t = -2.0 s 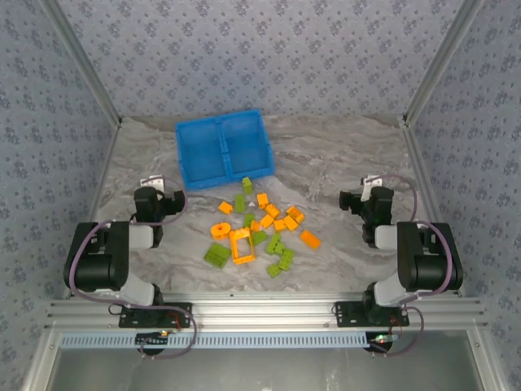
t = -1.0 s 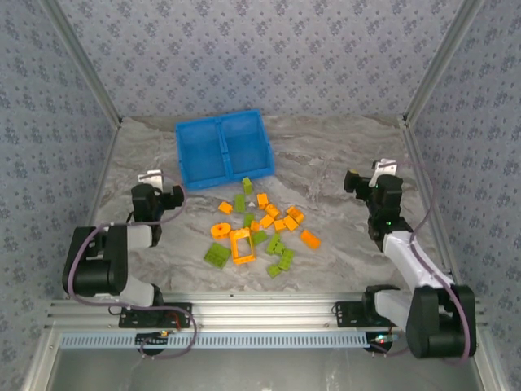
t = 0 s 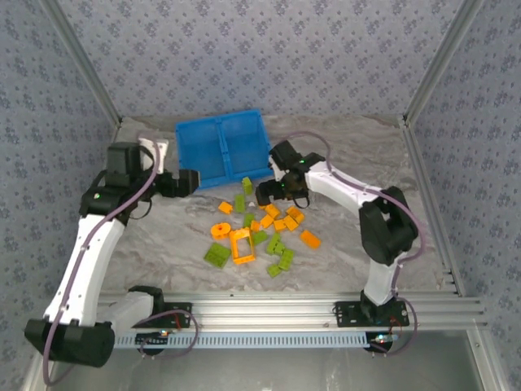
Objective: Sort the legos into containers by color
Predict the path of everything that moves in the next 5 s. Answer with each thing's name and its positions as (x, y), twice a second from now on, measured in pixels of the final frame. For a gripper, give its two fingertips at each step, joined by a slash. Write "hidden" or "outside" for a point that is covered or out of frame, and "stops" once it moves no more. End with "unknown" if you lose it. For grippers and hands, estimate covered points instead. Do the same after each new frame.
orange square brick: (262, 200) (262, 200) hidden hidden (243, 157) (243, 157) (243, 156) (243, 156) (243, 156) (243, 156) hidden
orange curved brick: (309, 239) (309, 239) (309, 239) (309, 239) (309, 239) hidden hidden hidden hidden (276, 167) (243, 149)
robot's left gripper: (167, 173)/(195, 176) (179, 192)/(206, 197) (180, 191)/(206, 198) (179, 186)/(205, 197) (179, 186)/(205, 197) (180, 188)/(205, 200) (188, 190)/(212, 203) (188, 190)/(211, 204) (187, 191)/(211, 205) (177, 191)/(204, 206) (176, 192)/(203, 206)
robot's right gripper: (263, 200)/(290, 195) (257, 205)/(270, 201) (256, 187)/(264, 185) (238, 141)/(246, 140) (236, 149)/(250, 147) (278, 171)/(294, 167) (296, 241)/(323, 235) (301, 243)/(314, 240) (304, 242)/(311, 240) (264, 163)/(272, 162) (241, 155)/(250, 153)

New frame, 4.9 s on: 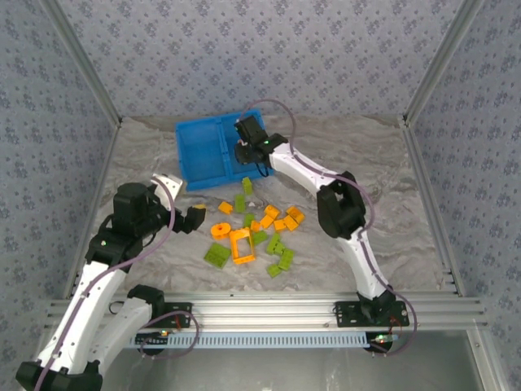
orange curved brick: (243, 147) (245, 158) (246, 165) hidden hidden hidden (246, 165) stops
green brick: (247, 185) (247, 185) (247, 185) hidden hidden hidden hidden hidden (204, 165) (202, 165) hidden
robot's left gripper: (176, 191)/(203, 206) (177, 192)/(204, 207) (222, 187)/(251, 194) (233, 193)/(260, 187) (238, 185)/(254, 179) (245, 186)/(250, 185) (223, 147)/(229, 145) (192, 140)/(197, 139) (197, 144)/(208, 143) (189, 139)/(205, 136) (214, 179)/(237, 192)
robot's right gripper: (241, 152)/(249, 151) (239, 157)/(252, 153) (277, 151)/(303, 147) (307, 178)/(339, 178) (311, 185)/(343, 185) (312, 186)/(344, 186) (312, 186)/(345, 187) (314, 187)/(346, 188) (317, 190)/(349, 190) (301, 196)/(331, 194) (271, 214)/(290, 204)

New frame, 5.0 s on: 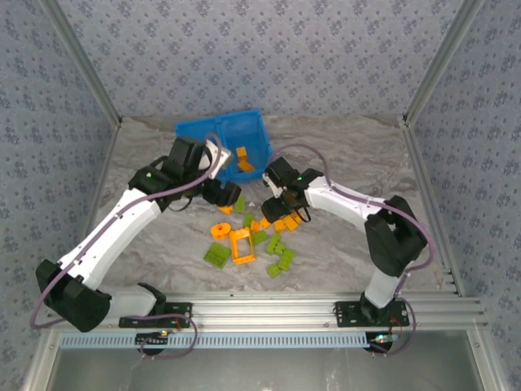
robot's left gripper: (214, 178)/(236, 191) (212, 189)/(234, 208) (206, 187)/(229, 206) (193, 183)/(219, 202) (191, 182)/(217, 200) (190, 183)/(216, 200) (224, 178)/(250, 186) (231, 197)/(251, 199) (238, 199)/(248, 200) (235, 185)/(243, 185) (198, 135)/(207, 134)
robot's right gripper: (271, 214)/(290, 204) (268, 212)/(279, 206) (271, 197)/(279, 194) (252, 142)/(260, 141) (244, 154)/(254, 153) (247, 152)/(260, 150) (303, 172)/(330, 170) (323, 198)/(354, 200) stops

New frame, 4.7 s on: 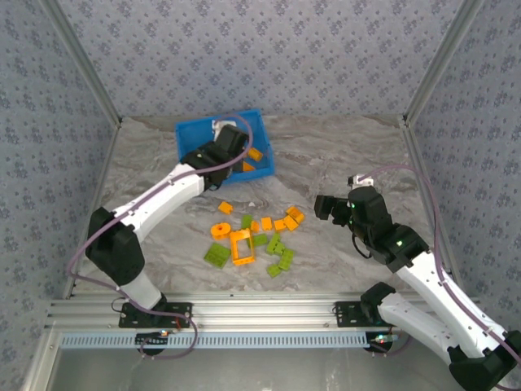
small orange brick: (225, 208) (225, 208) (225, 208) (225, 208) (225, 208) hidden hidden hidden (252, 164) stops
robot's left gripper: (221, 153)/(230, 153) (200, 139)/(208, 139) (199, 152)/(213, 149) (184, 126)/(212, 124) (158, 186)/(191, 193) (159, 199)/(191, 205) (158, 198)/(190, 203) (160, 199)/(191, 204) (160, 199)/(191, 204) (161, 200)/(192, 204) (166, 200)/(196, 205)
robot's right gripper: (322, 198)/(352, 201) (324, 199)/(355, 203) (323, 202)/(353, 206) (262, 216)/(289, 202) (218, 216)/(235, 199) (223, 212)/(231, 204) (231, 181)/(239, 176) (242, 143)/(251, 140) (243, 155)/(255, 151) (250, 195)/(266, 190) (255, 241)/(269, 235)

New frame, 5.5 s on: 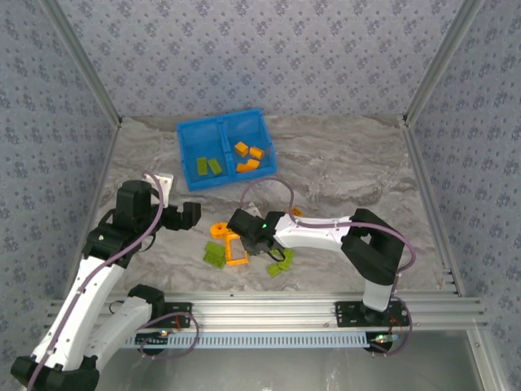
orange window frame piece: (236, 247) (237, 249) (241, 241) (246, 188) (246, 154) (244, 157) (243, 158) (243, 158) (243, 158) (243, 158) hidden
robot's left gripper: (166, 200)/(196, 205) (166, 201)/(196, 205) (166, 201)/(196, 205) (166, 200)/(196, 205) (164, 200)/(195, 205) (164, 200)/(194, 205) (192, 216)/(220, 218) (206, 229)/(233, 228) (211, 230)/(232, 227) (217, 225)/(234, 223) (243, 129)/(260, 130)
robot's right gripper: (252, 244)/(262, 240) (241, 242)/(253, 236) (250, 245)/(251, 245) (263, 178)/(264, 178) (253, 142)/(254, 142) (255, 148)/(260, 147) (278, 163)/(304, 158) (282, 189)/(311, 183) (284, 190)/(313, 185) (285, 191)/(314, 186) (291, 189)/(321, 184)

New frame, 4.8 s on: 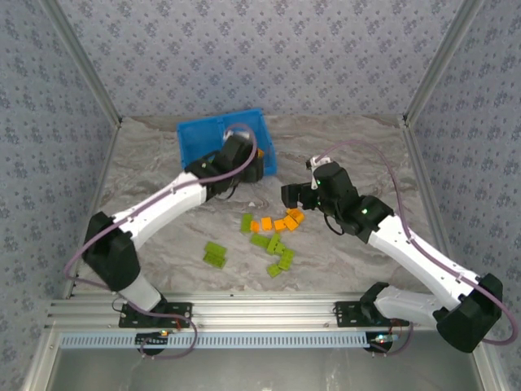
orange round piece: hidden hidden (252, 137) (240, 138) stops
long green brick: (214, 260) (214, 260) (214, 260) (214, 260) (214, 260) hidden hidden hidden hidden (212, 152) (216, 151)
robot's left gripper: (237, 167)/(255, 167) (240, 120)/(256, 121) (240, 130)/(259, 133) (224, 133)/(248, 135) (197, 250)/(221, 240) (203, 271)/(224, 253) (204, 273)/(214, 266) (201, 224)/(209, 220) (202, 147)/(211, 145) (204, 147)/(216, 144) (201, 148)/(214, 142)
robot's right gripper: (287, 189)/(317, 184) (299, 187)/(330, 184) (302, 191)/(333, 188) (301, 193)/(332, 190) (290, 190)/(320, 187) (292, 190)/(322, 187) (293, 191)/(323, 190) (293, 191)/(323, 190) (299, 192)/(329, 191) (305, 195)/(336, 195) (303, 195)/(334, 195)

